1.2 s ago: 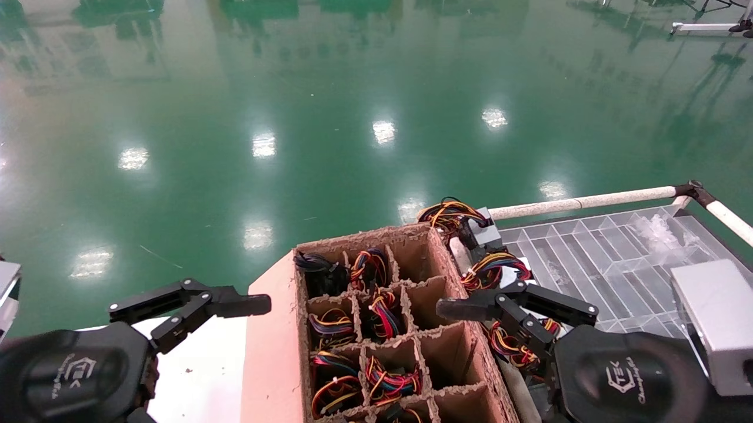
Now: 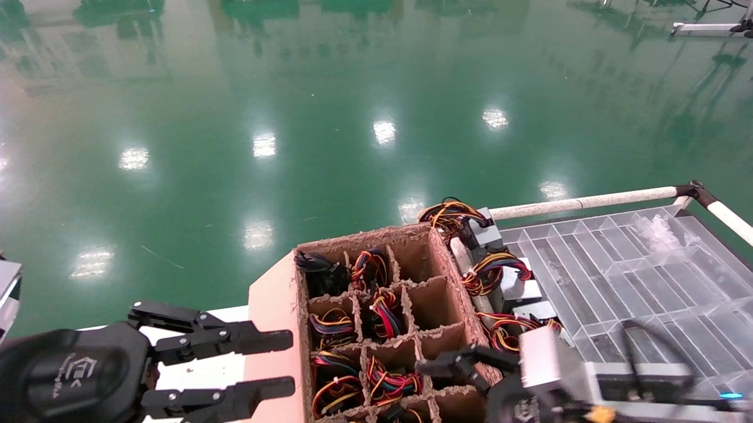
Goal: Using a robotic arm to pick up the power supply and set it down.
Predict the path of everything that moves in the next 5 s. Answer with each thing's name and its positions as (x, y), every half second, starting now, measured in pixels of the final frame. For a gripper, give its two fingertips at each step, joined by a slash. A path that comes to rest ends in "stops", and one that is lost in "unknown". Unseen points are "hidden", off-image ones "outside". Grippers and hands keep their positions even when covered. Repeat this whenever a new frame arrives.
gray power supply with colored cables: (400, 417) (400, 417) (400, 417) (400, 421) (421, 367) (451, 269) (498, 138) (554, 131) (567, 183) (538, 202) (536, 216)
robot's left gripper: (287, 390)/(287, 333) (291, 367)/(291, 352) (291, 362)/(291, 356) (290, 372)/(290, 347) (284, 399)/(284, 326) outside/(273, 309) outside/(268, 304) stops
robot's right gripper: outside/(420, 386) outside/(406, 411) outside outside (422, 372)/(423, 366) (459, 173)/(460, 168) (515, 26)/(518, 22) (576, 37)/(580, 34) (579, 95)/(582, 93) (548, 124)/(551, 122) (538, 148)/(541, 146)

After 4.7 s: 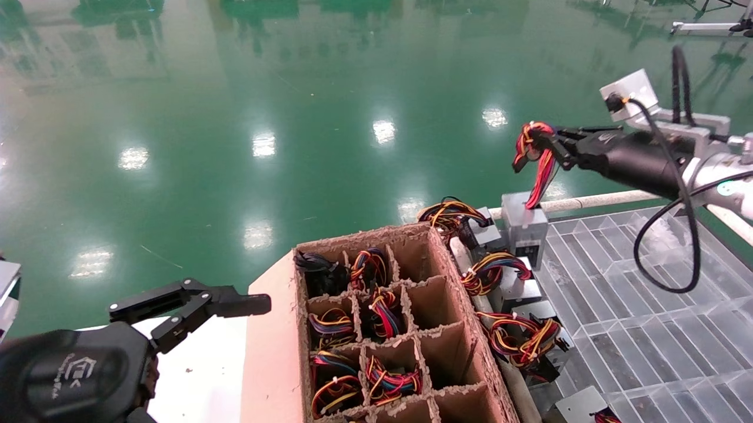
gray power supply with colored cables: (527, 211) (541, 220) (544, 219) (549, 219) (538, 227) (532, 229) (527, 230) stops
robot's right gripper: (538, 136)/(541, 134) (546, 149)/(549, 148) (560, 148)/(563, 146) (571, 147)/(574, 145) (550, 158)/(553, 157) (543, 164)/(545, 162) (540, 164)/(548, 159) (525, 163)/(547, 149) (502, 174)/(532, 149) (476, 218)/(502, 176) (450, 334)/(462, 259)

